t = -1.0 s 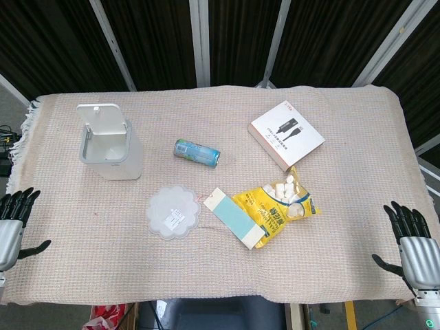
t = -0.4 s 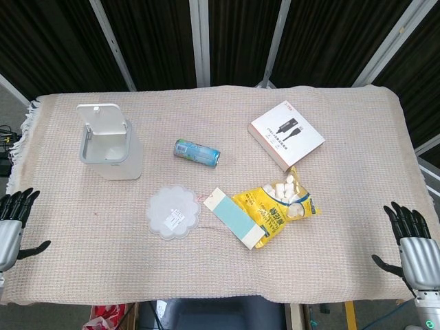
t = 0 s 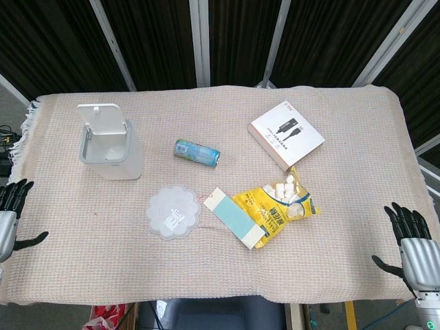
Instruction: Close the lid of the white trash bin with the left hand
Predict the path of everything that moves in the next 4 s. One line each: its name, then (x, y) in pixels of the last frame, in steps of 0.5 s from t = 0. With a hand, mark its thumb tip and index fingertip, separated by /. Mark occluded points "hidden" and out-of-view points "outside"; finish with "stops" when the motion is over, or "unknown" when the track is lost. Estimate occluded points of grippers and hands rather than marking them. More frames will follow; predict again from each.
white trash bin lid: (102, 119) (102, 119) (102, 119) (102, 119) (102, 121) (103, 128) (105, 136) (106, 140) (107, 141)
left robot hand: (47, 233)/(33, 182) (41, 179)/(32, 157) (51, 130)/(53, 100) (78, 122)/(83, 98) (91, 119)/(98, 106) (91, 129)/(102, 123) (92, 145)/(105, 140) (90, 153)/(102, 148) (91, 154)/(102, 149)

